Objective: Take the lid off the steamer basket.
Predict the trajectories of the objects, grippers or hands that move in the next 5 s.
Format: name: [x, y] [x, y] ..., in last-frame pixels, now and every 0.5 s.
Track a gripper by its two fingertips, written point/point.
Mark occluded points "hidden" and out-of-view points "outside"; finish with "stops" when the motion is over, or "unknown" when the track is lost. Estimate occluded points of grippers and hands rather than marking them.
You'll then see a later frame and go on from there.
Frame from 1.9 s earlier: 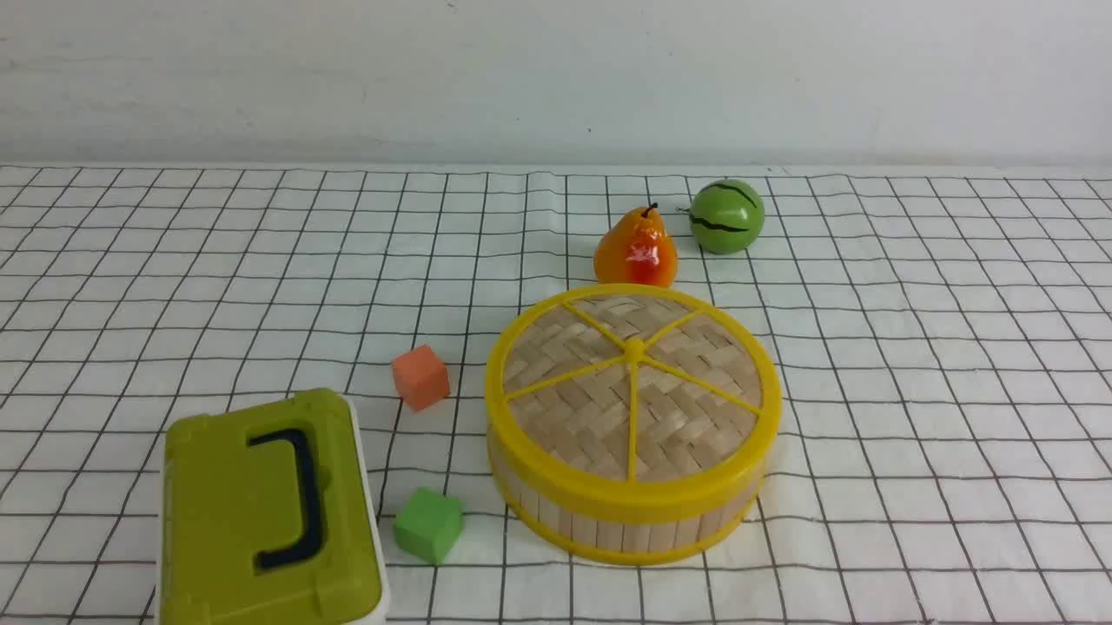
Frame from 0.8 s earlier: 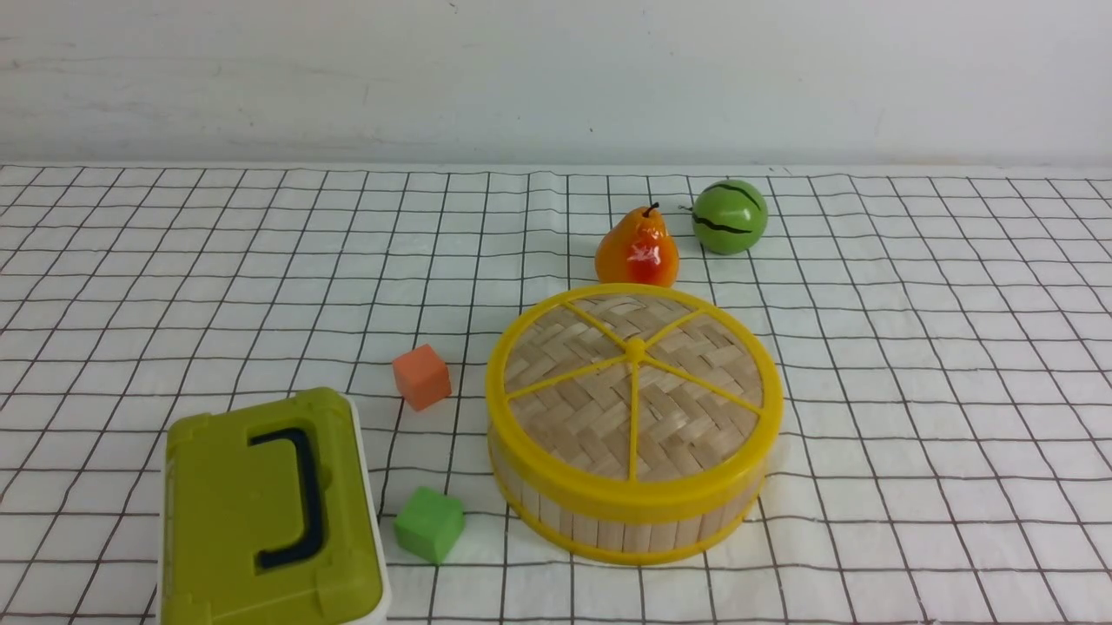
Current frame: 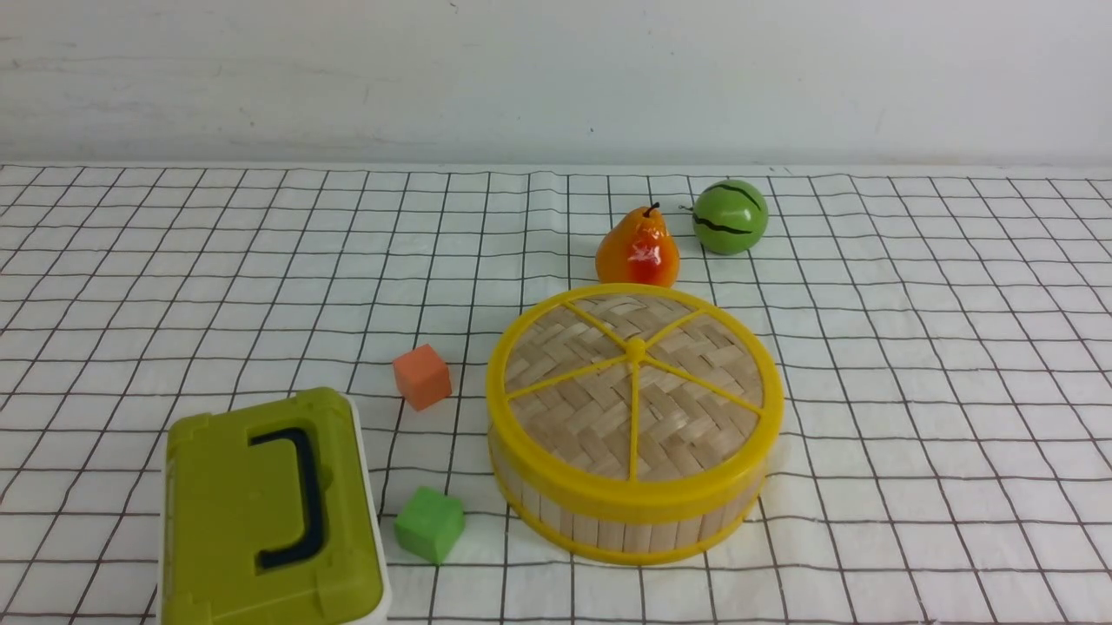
woven steamer lid with yellow rim: [634, 396] [634, 396] [634, 396] [634, 396] [634, 396] [637, 391] [645, 378] [653, 365] [895, 349] [997, 404] [958, 442]
robot's right gripper: outside outside outside outside [959, 329]/[960, 329] [680, 319]/[706, 300] [617, 351]/[655, 328] [632, 339]/[644, 332] [901, 189]/[917, 182] [1007, 345]/[1024, 342] [952, 399]/[967, 397]

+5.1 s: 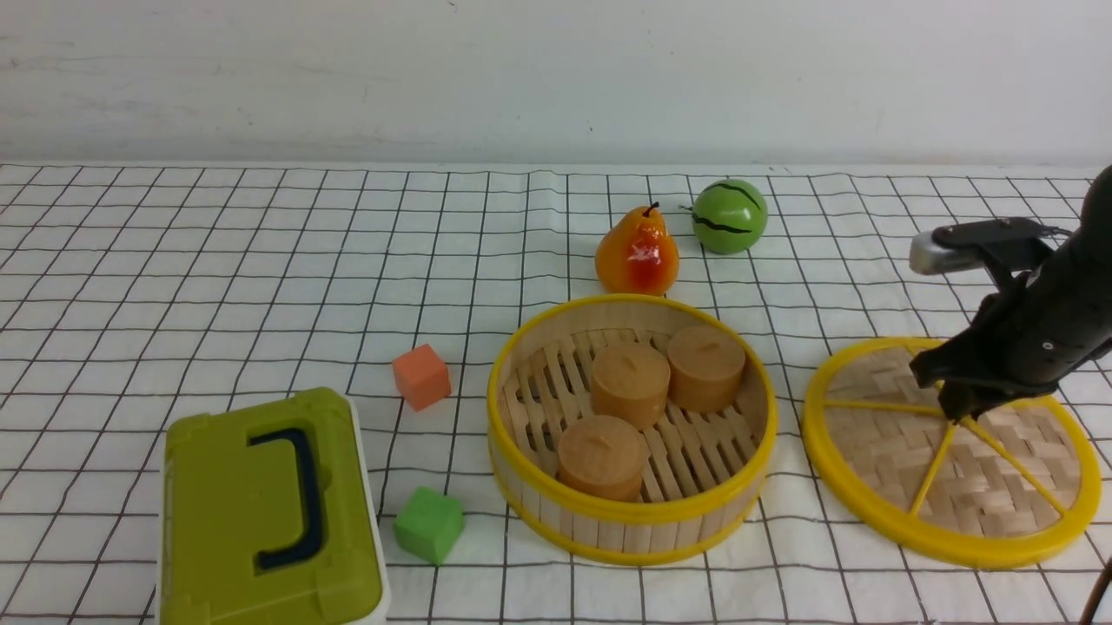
robot's right gripper: [948, 403]/[966, 400] [988, 269]/[1035, 265] outside outside outside outside outside outside outside stops

